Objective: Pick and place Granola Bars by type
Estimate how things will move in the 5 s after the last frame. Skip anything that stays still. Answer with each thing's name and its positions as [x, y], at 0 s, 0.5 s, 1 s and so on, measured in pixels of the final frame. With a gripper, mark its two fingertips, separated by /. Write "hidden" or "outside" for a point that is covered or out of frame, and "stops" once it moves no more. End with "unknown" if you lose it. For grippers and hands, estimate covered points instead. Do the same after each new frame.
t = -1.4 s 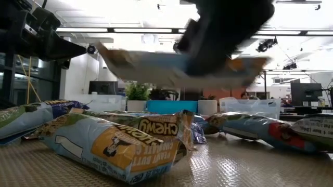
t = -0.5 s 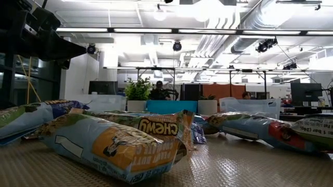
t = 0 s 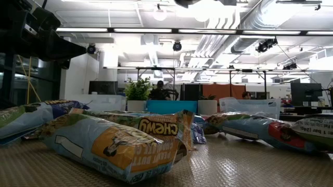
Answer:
orange and blue granola bar: hidden hidden hidden [253, 81] [253, 94] [251, 108] hidden hidden hidden hidden hidden
right gripper: outside outside outside [256, 83]/[258, 81] [255, 96]/[257, 94] [250, 102]/[252, 100] [250, 103]/[252, 101] [248, 92]/[249, 90] [238, 69]/[239, 68] [226, 48]/[228, 47] outside

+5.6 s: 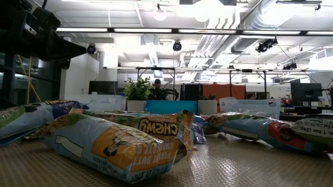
orange and blue granola bar: [110, 147] [110, 147] [110, 147] [110, 147] [110, 147] [110, 147] [110, 147] [109, 147] [104, 148] [98, 148] hidden
right gripper: outside outside outside outside [70, 77]/[111, 89] [63, 86]/[109, 98] [64, 143]/[128, 132] [55, 150]/[126, 138] [56, 153]/[117, 141] [59, 157]/[105, 145] outside

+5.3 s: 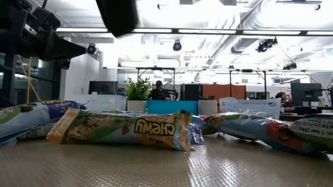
orange and blue granola bar: hidden hidden hidden hidden hidden [241, 45] [253, 73] [254, 89] [248, 93] [242, 95] [240, 101]
right gripper: outside outside outside outside outside [239, 49]/[242, 46] [251, 78]/[253, 74] [252, 93]/[255, 90] [246, 97]/[248, 94] [239, 98]/[241, 95] [236, 101]/[239, 99]

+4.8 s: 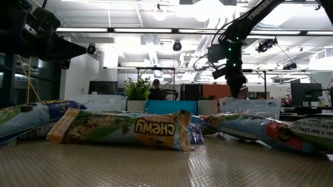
orange and blue granola bar: [239, 97] [240, 106] hidden hidden hidden hidden hidden hidden hidden hidden hidden
right gripper: [235, 98]/[238, 96] [237, 106]/[240, 104] [242, 108]/[245, 105] [242, 95]/[245, 93] [234, 66]/[238, 71] [222, 34]/[230, 45] [211, 1]/[222, 20] [228, 63]/[249, 79] [233, 91]/[255, 104] [240, 103]/[263, 114] [238, 127]/[264, 127]

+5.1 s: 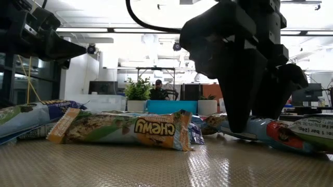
red and blue granola bar: [264, 131] [266, 133] [245, 106] [210, 73] [174, 54] [163, 46] [171, 54] [177, 72] [176, 81] [176, 93] [178, 103]
green granola bar with nutrition label: [318, 133] [318, 132] [316, 123] [312, 135] stops
right gripper: [237, 132]/[264, 130] [246, 136]/[263, 132] [228, 110]/[242, 107] [195, 73]/[206, 72] [168, 53]/[175, 52] [159, 45]/[163, 46] [168, 54]/[172, 54] [174, 72]/[177, 71] [173, 82]/[177, 80] [174, 94]/[177, 91] [177, 103]/[181, 101]

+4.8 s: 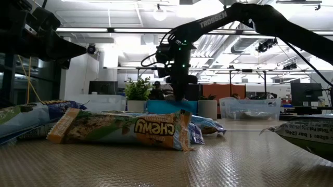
right gripper: [178, 103]/[181, 101] [176, 104]/[181, 102] [171, 81]/[174, 80] [168, 37]/[173, 44] outside outside outside outside [311, 55]/[332, 58] [317, 86]/[331, 82] [325, 125]/[329, 113]

